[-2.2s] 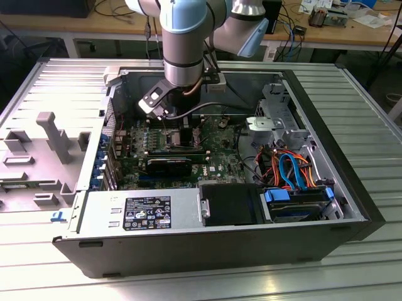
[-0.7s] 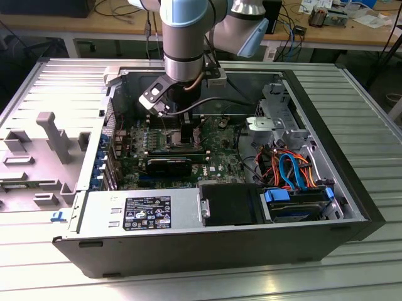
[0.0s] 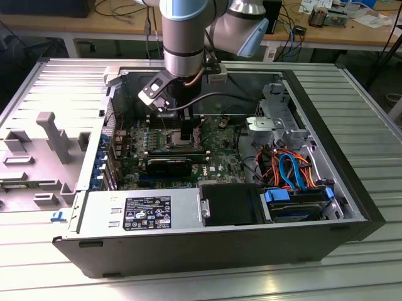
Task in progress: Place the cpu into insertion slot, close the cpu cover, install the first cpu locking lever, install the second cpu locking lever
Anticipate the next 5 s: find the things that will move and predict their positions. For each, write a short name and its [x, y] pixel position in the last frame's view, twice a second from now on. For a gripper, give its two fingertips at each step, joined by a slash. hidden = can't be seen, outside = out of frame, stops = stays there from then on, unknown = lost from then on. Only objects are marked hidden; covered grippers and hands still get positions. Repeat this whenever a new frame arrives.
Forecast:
gripper: [185, 138]/[183, 124] [185, 136]/[183, 127] [184, 134]/[184, 132] [184, 133]/[184, 133] [184, 131]/[184, 130] [185, 127]/[185, 127] stops

